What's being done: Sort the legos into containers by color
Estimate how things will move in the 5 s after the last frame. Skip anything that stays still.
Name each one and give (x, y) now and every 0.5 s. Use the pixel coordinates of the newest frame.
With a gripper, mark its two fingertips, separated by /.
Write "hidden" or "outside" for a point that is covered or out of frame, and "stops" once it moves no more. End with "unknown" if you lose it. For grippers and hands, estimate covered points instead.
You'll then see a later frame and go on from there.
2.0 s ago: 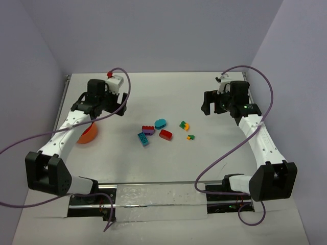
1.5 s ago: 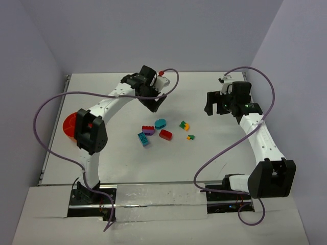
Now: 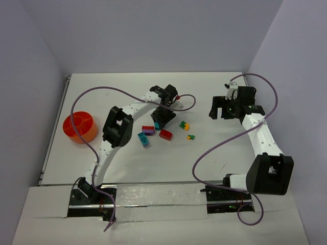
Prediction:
rounded teal lego: (160, 124) (129, 117) (97, 111) (72, 107) (71, 111) (72, 114) (72, 115) (73, 116) hidden (78, 126) hidden
robot's left gripper: (157, 125)/(161, 129) (151, 104)/(156, 108) (93, 105)/(102, 106) (68, 110)/(76, 109) (68, 114)/(76, 112) (69, 118)/(77, 116) (69, 117)/(77, 115) (69, 118)/(78, 116) (66, 118)/(81, 115) (66, 98)/(83, 101) (124, 114)/(123, 129)

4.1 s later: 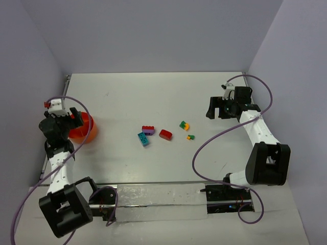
long teal lego brick: (143, 139) (143, 139) (143, 139) hidden hidden hidden hidden (156, 114) (153, 116) (148, 119) (149, 120)
robot's left gripper: (65, 113)/(80, 111) (80, 96)/(94, 103) (133, 119)/(128, 133) (151, 136)/(141, 145) (152, 137)/(142, 145) (148, 138)/(140, 145) (144, 139)/(139, 143) (153, 129)/(149, 133) (149, 110)/(149, 115) (151, 119)/(151, 123) (152, 120)/(152, 124)
robot's right gripper: (207, 115)/(221, 114) (206, 115)/(221, 114) (206, 116)/(221, 116) (209, 118)/(223, 119) (209, 118)/(223, 119) (209, 118)/(223, 119) (209, 119)/(223, 119) (207, 117)/(220, 117) (187, 112)/(193, 105) (166, 119)/(168, 111) (158, 122)/(159, 115)

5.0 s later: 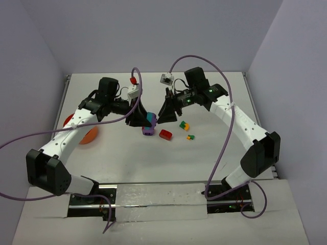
long teal lego brick: (149, 120) (150, 121) (151, 122) (151, 123) (150, 125) (133, 119) (92, 115) (80, 117) (77, 119) stops
small purple lego: (153, 120) (154, 121) (155, 123) (155, 124) (154, 127) (158, 128) (162, 127) (161, 125) (161, 124) (160, 124) (158, 123)
robot's left gripper: (152, 120)/(152, 125) (153, 121)/(153, 125) (154, 122)/(153, 126) (152, 120)/(151, 130) (152, 122)/(151, 125) (139, 113)/(139, 117) (90, 109)/(93, 111) (69, 110)/(74, 111) (69, 111)/(74, 112) (72, 116)/(76, 116) (68, 115)/(81, 114)
robot's right gripper: (157, 122)/(158, 115) (153, 123)/(154, 117) (153, 124)/(153, 119) (153, 125)/(154, 121) (152, 128)/(153, 123) (155, 128)/(156, 123) (160, 125)/(162, 121) (159, 122)/(161, 118) stops

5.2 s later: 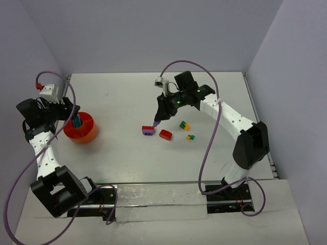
small purple lego: (157, 122) (149, 108) (146, 105) (142, 103) (135, 102) (129, 101) hidden (88, 121) (86, 124) (86, 127) (87, 128)
robot's left gripper: (67, 105)/(79, 106) (113, 106)/(121, 115) (136, 107)/(143, 116) (140, 102)/(147, 110) (145, 101)/(147, 104) (141, 103)/(143, 105) (100, 110)/(103, 110) (87, 120)/(91, 121) (87, 124)/(91, 125) (87, 126)/(90, 127) (83, 126)/(91, 128)
robot's right gripper: (155, 120)/(158, 116) (150, 102)/(151, 104) (147, 97)/(146, 102) (146, 98)/(146, 104) (145, 99)/(145, 104) (146, 96)/(145, 108) (155, 92)/(163, 99) (160, 97)/(171, 100) (160, 99)/(170, 101) stops

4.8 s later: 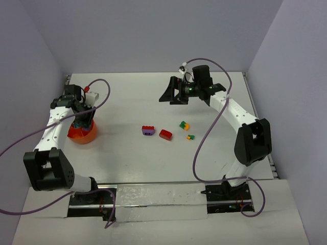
purple lego with dark print: (148, 132) (148, 132) (148, 132) (148, 132) (148, 132) (148, 132) (149, 134) (139, 121) (132, 116) stops
flat red studded lego: (148, 128) (148, 128) (148, 128) (148, 128) (148, 128) (148, 128) hidden hidden (136, 112) hidden hidden
robot's left gripper: (86, 126)/(90, 127) (83, 124)/(91, 126) (89, 115)/(98, 117) (99, 113)/(106, 115) (106, 112)/(113, 115) (108, 113)/(115, 115) (108, 116)/(115, 117) (113, 117)/(121, 113) (127, 117)/(132, 113) (129, 117)/(132, 114) (130, 117)/(132, 116)
robot's right gripper: (159, 100)/(170, 103) (159, 101)/(169, 103) (149, 115)/(160, 110) (148, 121)/(158, 113) (146, 130)/(151, 120) (149, 136)/(152, 127) (151, 138)/(153, 131) (137, 120)/(142, 115) (133, 124)/(139, 118) stops

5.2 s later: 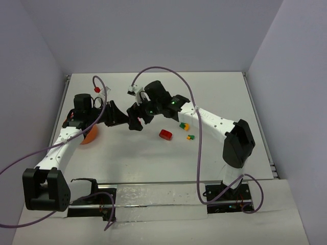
purple lego with dark print: hidden (130, 131) (132, 133) (133, 135) (134, 134) (134, 135) (134, 135) (134, 136) (123, 132) (103, 128) hidden
flat red studded lego: hidden (134, 129) (136, 131) (138, 133) (138, 132) (138, 133) (138, 134) (138, 134) (142, 131) (149, 126) (149, 126)
robot's left gripper: (129, 120)/(131, 119) (129, 127)/(130, 129) (130, 129)/(131, 132) (132, 131)/(133, 134) (133, 130)/(133, 133) (133, 127)/(134, 132) (135, 128)/(136, 133) (135, 131)/(135, 134) (121, 125)/(123, 128) (93, 122)/(98, 124) (78, 120)/(84, 121)
robot's right gripper: (130, 127)/(139, 117) (140, 123)/(144, 115) (137, 131)/(138, 123) (136, 129)/(137, 124) (136, 132)/(136, 128) (136, 134)/(136, 130) (136, 134)/(136, 130) (136, 134)/(136, 130) (142, 127)/(143, 123) (146, 125)/(148, 122) (147, 126)/(148, 123)

